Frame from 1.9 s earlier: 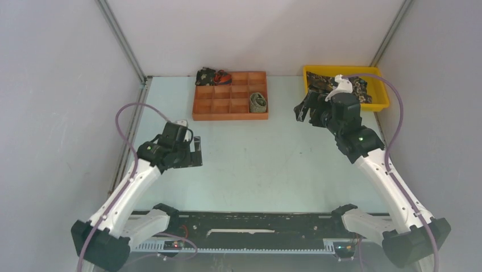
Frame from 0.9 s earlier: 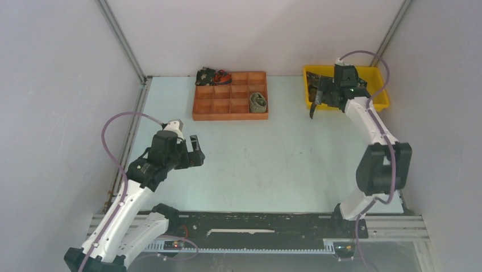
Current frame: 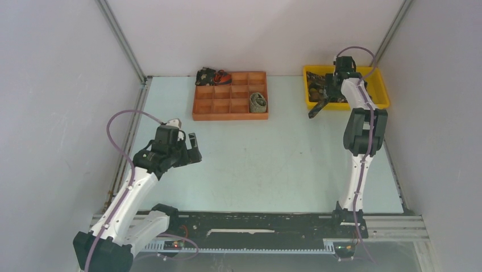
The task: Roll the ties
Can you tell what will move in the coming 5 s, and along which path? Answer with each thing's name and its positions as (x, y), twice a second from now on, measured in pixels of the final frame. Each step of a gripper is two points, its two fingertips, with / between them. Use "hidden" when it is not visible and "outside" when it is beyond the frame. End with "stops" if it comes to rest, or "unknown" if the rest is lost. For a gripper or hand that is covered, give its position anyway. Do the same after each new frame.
orange and green patterned tie: (320, 92) (321, 92) (322, 88) (315, 72) (301, 93) (284, 125) (271, 141) (230, 150) (222, 169) stops
robot's left gripper: (179, 161)/(200, 156) (178, 160)/(199, 155) (177, 160)/(197, 155) (173, 158)/(194, 152) (171, 157)/(192, 151) (172, 154)/(192, 148) (175, 152)/(194, 147) (173, 151)/(192, 146) (168, 150)/(187, 145) (166, 155)/(187, 148) (172, 169)/(191, 159)
robot's right gripper: (329, 97)/(341, 98) (329, 93)/(337, 95) (328, 90)/(328, 90) (323, 55)/(323, 55) (283, 70)/(283, 70) (278, 99)/(278, 99) (282, 127)/(282, 127) (210, 124)/(210, 124) (189, 144)/(197, 152) (214, 132)/(229, 129) (244, 184)/(260, 173)

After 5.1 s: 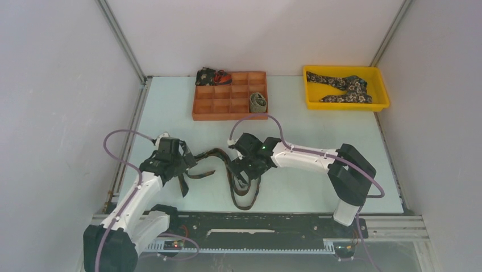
robot's left gripper: (174, 173)/(192, 162) (182, 176)/(194, 168) (189, 170)/(191, 169) (189, 170)/(189, 170) (187, 165)/(187, 165) (185, 164)/(185, 164) (177, 150)/(177, 150) (172, 155)/(172, 155) (168, 152)/(172, 152) (156, 143)/(171, 143) (142, 137)/(163, 130)
robot's right gripper: (242, 186)/(258, 174) (233, 196)/(247, 182) (233, 201)/(246, 184) (230, 201)/(241, 184) (236, 209)/(242, 198) (246, 210)/(249, 206) (251, 207)/(251, 207) (261, 201)/(261, 201) (262, 198)/(262, 198) (262, 197)/(265, 198) (252, 179)/(263, 177)

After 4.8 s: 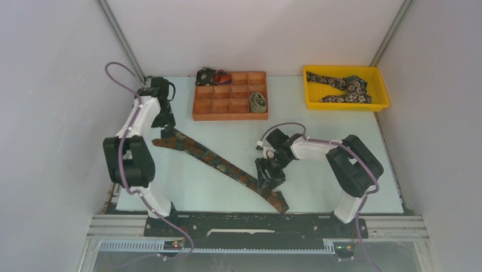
orange and green patterned tie: (222, 166) (222, 166) (227, 173) (228, 183) (237, 185) (252, 180) (258, 177) (258, 177) (258, 177) (265, 173) (278, 165)
robot's left gripper: (143, 134)/(164, 130) (162, 161)/(177, 149) (177, 158)/(187, 149) (198, 151)/(205, 147) (232, 156)/(239, 156) (271, 153)/(279, 155) (258, 140)/(272, 145) (210, 146)/(228, 153) (196, 153)/(214, 161) (196, 153)/(214, 160) (202, 155)/(220, 163)
robot's right gripper: (258, 191)/(267, 190) (238, 164)/(247, 160) (255, 185)/(258, 184) (238, 212)/(240, 211) (233, 199)/(237, 196) (279, 157)/(287, 156) (283, 160)/(299, 164) (271, 157)/(286, 160) (270, 158)/(280, 159) (273, 158)/(274, 159) (292, 148)/(293, 148)

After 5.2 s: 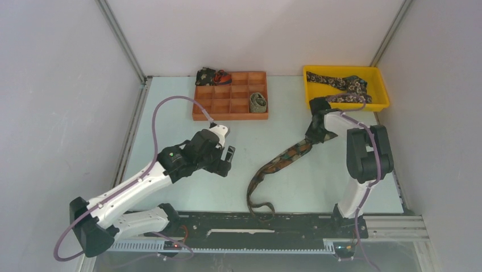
orange and green patterned tie: (285, 161) (299, 154) (299, 154) (296, 155) (290, 154) (288, 154) stops
robot's left gripper: (211, 158)/(230, 166) (238, 173)/(255, 180) (253, 182)/(267, 188) (247, 178)/(247, 178) (222, 160)/(227, 163) (224, 171)/(243, 183) (216, 182)/(236, 187) (220, 185)/(233, 188) (200, 178)/(215, 181) (189, 176)/(205, 173) (187, 177)/(199, 166)
robot's right gripper: (311, 142)/(311, 143) (328, 140)/(328, 140) (328, 140)/(328, 140) (327, 140)/(327, 140) (320, 140)/(320, 140) (320, 140)/(321, 140) (321, 139)/(322, 140) (321, 135)/(327, 140) (314, 134)/(322, 138) (274, 141)/(282, 143) (232, 147)/(239, 147)

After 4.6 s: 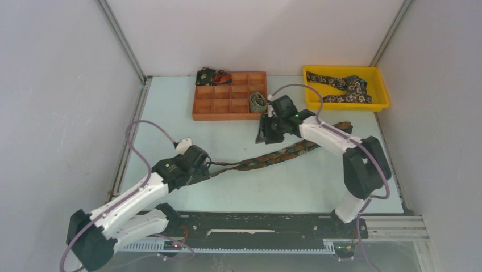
orange and green patterned tie: (285, 155) (285, 155) (284, 155) (282, 155) (281, 155) (274, 154) (269, 153) stops
robot's left gripper: (190, 178)/(205, 173) (189, 179)/(200, 167) (194, 180)/(204, 165) (200, 179)/(208, 164) (202, 178)/(208, 164) (202, 168)/(202, 168) (190, 162)/(192, 160) (175, 159)/(184, 150) (203, 152)/(211, 149) (223, 148)/(229, 146) (228, 152)/(233, 152)
robot's right gripper: (257, 142)/(265, 143) (226, 146)/(233, 145) (218, 165)/(220, 165) (223, 174)/(223, 174) (223, 176)/(223, 176) (223, 171)/(223, 171) (249, 156)/(249, 156) (261, 163)/(261, 163) (251, 174)/(251, 174) (245, 171)/(245, 171) (242, 167)/(242, 167)

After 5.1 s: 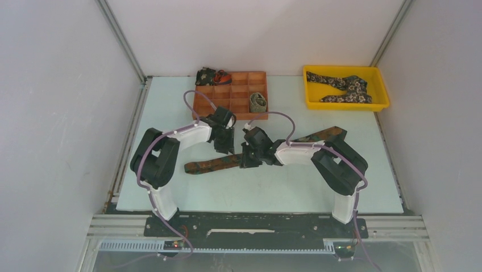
robot's left gripper: (229, 153)/(234, 153) (231, 159)/(235, 159) (223, 157)/(233, 157) (218, 160)/(228, 161) (234, 180)/(242, 180) (231, 173)/(238, 173) (218, 171)/(226, 171) (203, 166)/(218, 164) (195, 166)/(210, 166) (199, 168)/(214, 168) (198, 160)/(215, 158)
robot's right gripper: (241, 166)/(241, 166) (241, 165)/(241, 165) (245, 168)/(245, 168) (267, 145)/(267, 145) (251, 144)/(252, 144) (253, 157)/(253, 157) (255, 160)/(255, 160) (278, 143)/(281, 143) (319, 134)/(330, 141) (331, 134)/(342, 143) (333, 133)/(340, 139)

